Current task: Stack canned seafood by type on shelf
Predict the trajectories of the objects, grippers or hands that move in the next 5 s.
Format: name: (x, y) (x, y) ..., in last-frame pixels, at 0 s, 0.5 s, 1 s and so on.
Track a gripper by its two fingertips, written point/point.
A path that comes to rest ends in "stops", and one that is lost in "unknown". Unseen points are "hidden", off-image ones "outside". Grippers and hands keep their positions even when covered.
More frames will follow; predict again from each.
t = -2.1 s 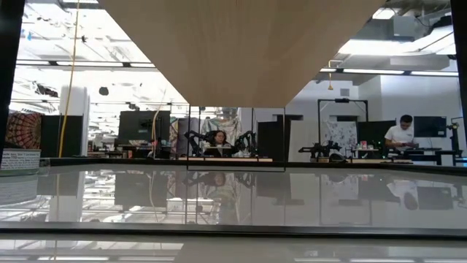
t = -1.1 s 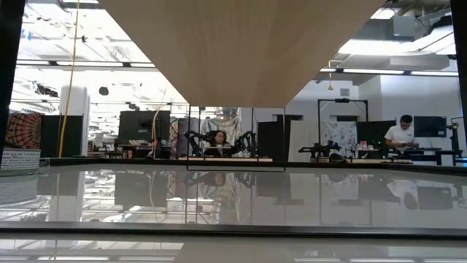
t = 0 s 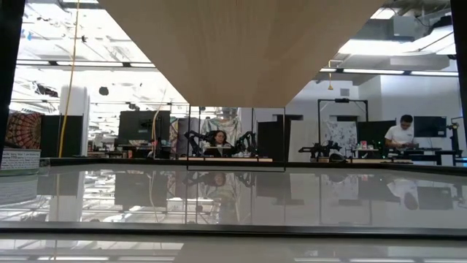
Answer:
white-labelled seafood can: (16, 161) (16, 161) (16, 161) (16, 161) (16, 161) (16, 161) (16, 161) (16, 161) (16, 161) (17, 161) (9, 147)

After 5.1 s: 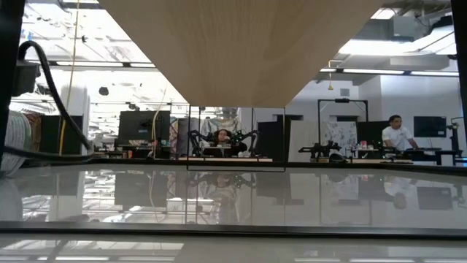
white-labelled seafood can: (7, 143) (4, 143) (0, 139) hidden hidden (37, 36) hidden hidden hidden hidden hidden

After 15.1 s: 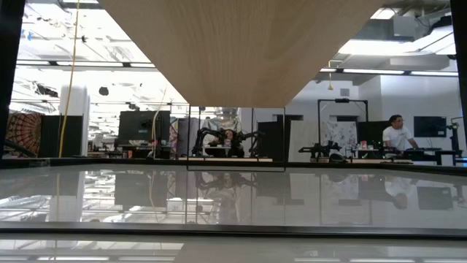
right gripper: outside outside outside outside (417, 116)/(429, 120) (424, 121)/(434, 124) (407, 131)/(414, 128) (411, 139)/(421, 133) (412, 147)/(422, 143) (405, 155)/(413, 154) (400, 143)/(406, 143)

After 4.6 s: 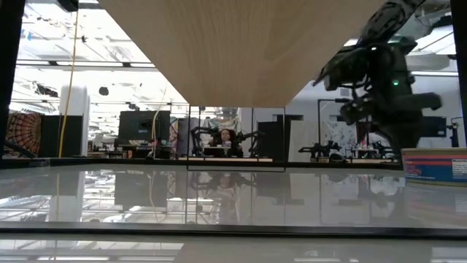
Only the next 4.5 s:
blue and pink salmon can: (439, 167) (439, 167) (439, 167) (426, 160) (413, 153) (406, 151) (416, 151) (418, 152) (417, 152) (405, 152)
right gripper: (400, 156)/(407, 156) (401, 140)/(406, 140) (409, 149)/(426, 146) (400, 148)/(413, 147) (390, 148)/(400, 147) (397, 114)/(401, 114) (421, 109)/(425, 110) (422, 125)/(418, 126) (428, 140)/(418, 141) (422, 150)/(418, 154)

